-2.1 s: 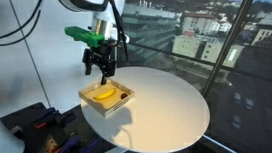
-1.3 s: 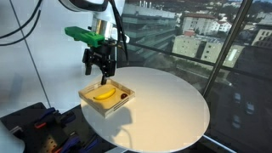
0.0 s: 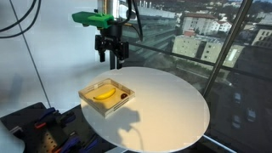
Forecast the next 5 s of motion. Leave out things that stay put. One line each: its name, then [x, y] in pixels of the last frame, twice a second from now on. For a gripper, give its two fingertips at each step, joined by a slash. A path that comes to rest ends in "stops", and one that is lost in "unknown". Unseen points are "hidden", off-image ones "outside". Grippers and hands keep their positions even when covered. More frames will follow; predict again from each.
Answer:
gripper: [118, 70]/[103, 63] [124, 60]/[108, 55] [125, 55]/[109, 51] [126, 54]/[110, 50] [128, 53]/[112, 49] [128, 54]/[113, 50] [128, 53]/[115, 48] [126, 51]/[115, 48] [126, 53]/[115, 49] [127, 55]/[116, 51] [127, 56]/[116, 52]

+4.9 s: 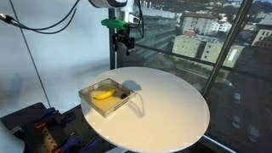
gripper: [127, 56]/[116, 52] [127, 56]/[116, 52] [126, 56]/[116, 52] [124, 54]/[113, 51] [123, 51]/[112, 48] [123, 50]/[112, 47] [119, 53]/[108, 50] [117, 55]/[106, 52] [115, 59]/[104, 56] [114, 64]/[104, 61] [113, 68]/[103, 64]

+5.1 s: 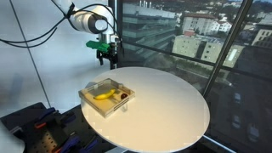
gripper: [113, 69]/[102, 65] [112, 73]/[102, 69] [112, 78]/[102, 74] [112, 82]/[102, 77] [113, 83]/[103, 79] [113, 83]/[103, 79] [113, 83]/[103, 79] [113, 83]/[103, 79] [114, 83]/[104, 79] [112, 86]/[102, 82] [112, 89]/[103, 85]

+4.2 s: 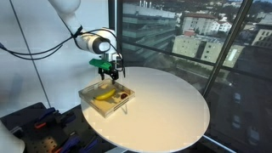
gripper: [113, 84]/[103, 80] [112, 87]/[102, 83] [113, 90]/[104, 86] [112, 92]/[104, 87] [111, 93]/[103, 89] [112, 94]/[103, 90] [113, 95]/[104, 91] [113, 95]/[104, 91] [112, 95]/[104, 91] [112, 96]/[104, 92] [110, 96]/[106, 95]

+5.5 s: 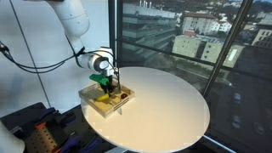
yellow banana: [105, 96] [105, 95] [107, 93] [108, 90] [109, 87] [109, 85] [107, 82] [106, 79] [105, 77] [103, 74] [101, 74]
gripper: [110, 96]/[106, 94] [110, 96]/[106, 94] [111, 94]/[108, 92] [112, 91]/[109, 89] [113, 88]/[109, 86] [114, 85]/[110, 83] [113, 82]/[109, 81] [112, 80]/[108, 78] [110, 77]/[106, 76] [108, 74]/[104, 73] [107, 74]/[103, 72]

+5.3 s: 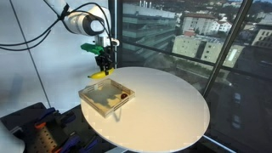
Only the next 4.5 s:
yellow banana: [101, 74] [103, 76] [106, 79] [109, 82] [111, 83] [114, 86] [117, 88] [120, 91] [122, 95] [123, 98]
gripper: [107, 75]/[103, 73] [108, 78]/[104, 75] [111, 81]/[107, 79] [114, 83]/[110, 81] [116, 84]/[112, 82] [119, 86]/[115, 83] [122, 88]/[118, 85] [125, 92]/[121, 89] [127, 97]/[123, 93] [128, 100]/[124, 96]

